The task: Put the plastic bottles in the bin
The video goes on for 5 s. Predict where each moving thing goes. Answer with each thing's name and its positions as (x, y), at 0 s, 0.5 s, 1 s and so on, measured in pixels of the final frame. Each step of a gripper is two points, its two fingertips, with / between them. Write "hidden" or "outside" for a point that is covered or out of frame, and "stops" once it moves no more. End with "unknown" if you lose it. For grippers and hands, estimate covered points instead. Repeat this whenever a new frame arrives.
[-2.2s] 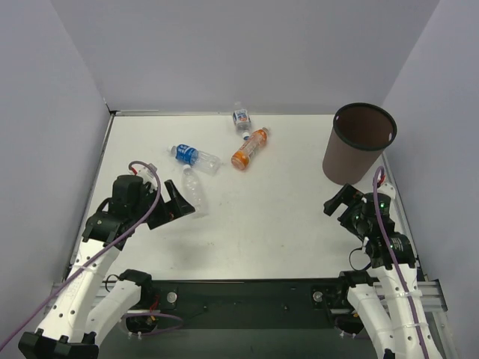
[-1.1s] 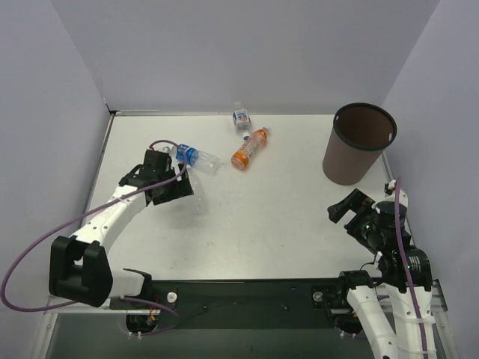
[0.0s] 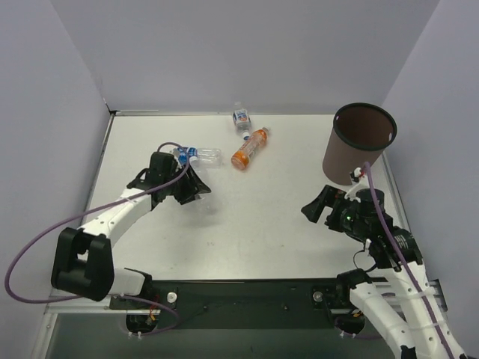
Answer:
clear unlabeled bottle: (199, 187) (210, 185) (215, 185) (221, 185) (284, 157) (348, 131) (365, 138) hidden hidden hidden hidden
robot's left gripper: (200, 196)/(209, 190) (215, 193)/(217, 179) (223, 189)/(222, 174) (230, 193)/(229, 179) (229, 199)/(227, 173) (195, 184)/(204, 162) (183, 185)/(195, 165) (180, 182)/(192, 162) (176, 179)/(189, 160) (172, 192)/(187, 175) (171, 194)/(186, 177)
robot's right gripper: (302, 209)/(326, 217) (239, 202)/(266, 194) (224, 193)/(252, 185) (221, 191)/(244, 184) (250, 175)/(265, 173) (353, 132)/(370, 140) (359, 128)/(373, 141) (321, 126)/(351, 141) (276, 132)/(301, 147) (259, 126)/(278, 142) (251, 138)/(269, 152)

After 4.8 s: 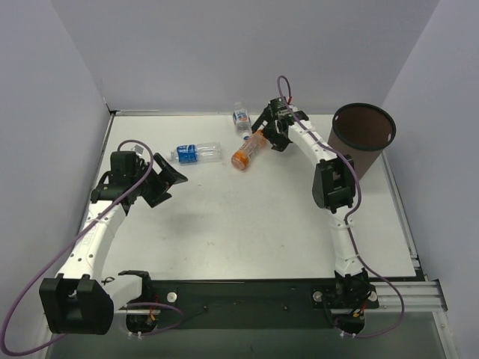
orange bottle: (249, 149) (255, 153) (274, 121) (333, 96) (359, 129) (367, 135) stops
blue-label bottle: (196, 153) (196, 154) (196, 154) (196, 153) (196, 153) (196, 153) (196, 153) (196, 153) (196, 153) (207, 143) (219, 132)
robot's left gripper: (171, 195)/(186, 178) (170, 192)/(186, 176) (172, 194)/(187, 178) (180, 198)/(197, 184) (183, 195)/(200, 181) (184, 194)/(201, 180) (178, 187)/(195, 171) (178, 178)/(184, 156) (184, 165)/(183, 143) (187, 162)/(187, 146) (191, 141)/(197, 131)
robot's right gripper: (254, 134)/(272, 148) (254, 143)/(265, 150) (273, 103)/(286, 108) (332, 75)/(350, 77) (364, 76)/(398, 84) (333, 71)/(367, 77) (257, 121)/(282, 120) (260, 141)/(285, 138) (260, 141)/(285, 139) (261, 142)/(286, 140) (263, 141)/(288, 140)

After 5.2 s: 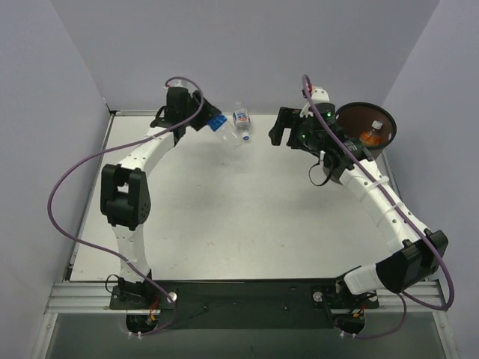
blue-label bottle: (222, 128) (291, 114) (346, 110) (346, 116) (349, 119) (356, 118) (357, 117) (357, 118) (361, 119) (366, 121) (362, 123)
robot's left gripper: (211, 120)/(220, 113) (300, 76)/(312, 79) (340, 95)/(354, 103) (339, 91)/(354, 98) (327, 117)/(349, 127) (295, 102)/(318, 105) (232, 131)/(255, 128) (189, 153)/(213, 148) (182, 150)/(208, 145) (186, 155)/(210, 149) (184, 161)/(208, 154)
robot's right gripper: (271, 133)/(297, 134) (355, 125)/(379, 142) (365, 189)/(384, 210) (366, 199)/(386, 220) (360, 193)/(385, 212) (344, 157)/(374, 170) (317, 132)/(349, 127) (314, 130)/(338, 114) (329, 115)/(333, 113) (343, 102)/(345, 101) (364, 103)/(373, 104)

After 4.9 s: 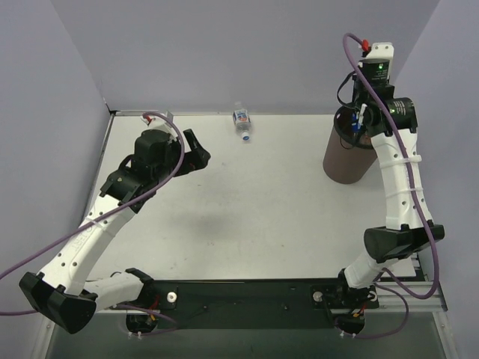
white-label clear bottle: (242, 121) (242, 121) (242, 121) (242, 121) (242, 121) (242, 121) (249, 134) (258, 148) (266, 163) (263, 181) (263, 186)
robot's left gripper: (184, 161)/(208, 154) (184, 165)/(208, 158) (182, 165)/(207, 160) (168, 165)/(193, 160) (162, 173)/(187, 166) (161, 174)/(187, 167) (169, 165)/(194, 159) (193, 137)/(216, 150) (240, 140)/(245, 170) (254, 161)/(252, 190) (256, 178)/(255, 189)
robot's right gripper: (367, 102)/(370, 102) (360, 105)/(378, 111) (285, 118)/(307, 120) (248, 132)/(267, 133) (241, 131)/(257, 132) (242, 136)/(248, 137) (250, 129)/(256, 130) (275, 137)/(282, 139) (282, 178)/(289, 181) (278, 193)/(285, 196) (275, 193)/(287, 198)

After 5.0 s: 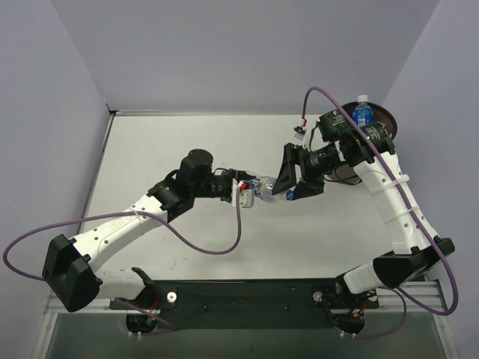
blue-label bottle: (362, 123) (362, 123) hidden hidden hidden hidden (358, 117) (358, 116) stops
white-label clear bottle: (263, 186) (275, 175) (307, 156) (342, 137) (364, 122) (364, 120) (366, 116) (368, 118) (370, 117) stops
brown bin: (358, 144) (358, 144) (358, 144) (358, 144) (358, 143) (359, 139) (358, 136) stops
robot's left gripper: (256, 178)/(255, 191) (266, 174)/(270, 187) (272, 171)/(278, 185) (256, 168)/(275, 184) (241, 173)/(262, 189) (237, 173)/(257, 188) (238, 174)/(259, 189) (241, 175)/(261, 190) (244, 175)/(263, 190) (244, 175)/(263, 190) (242, 172)/(263, 185)
robot's right gripper: (273, 192)/(289, 197) (280, 174)/(305, 179) (276, 165)/(292, 166) (327, 123)/(349, 127) (361, 99)/(381, 106) (359, 111)/(376, 121) (364, 109)/(382, 118) (356, 117)/(382, 130) (358, 116)/(386, 130) (376, 108)/(405, 125) (346, 127)/(372, 142)

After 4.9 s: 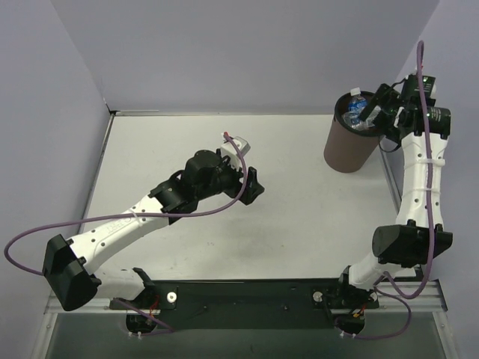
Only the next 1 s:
robot's left gripper: (243, 174)/(263, 188) (208, 183)/(231, 185) (194, 203)/(216, 204)
robot's right gripper: (360, 119)/(386, 135) (293, 182)/(319, 186) (301, 207)/(326, 212)

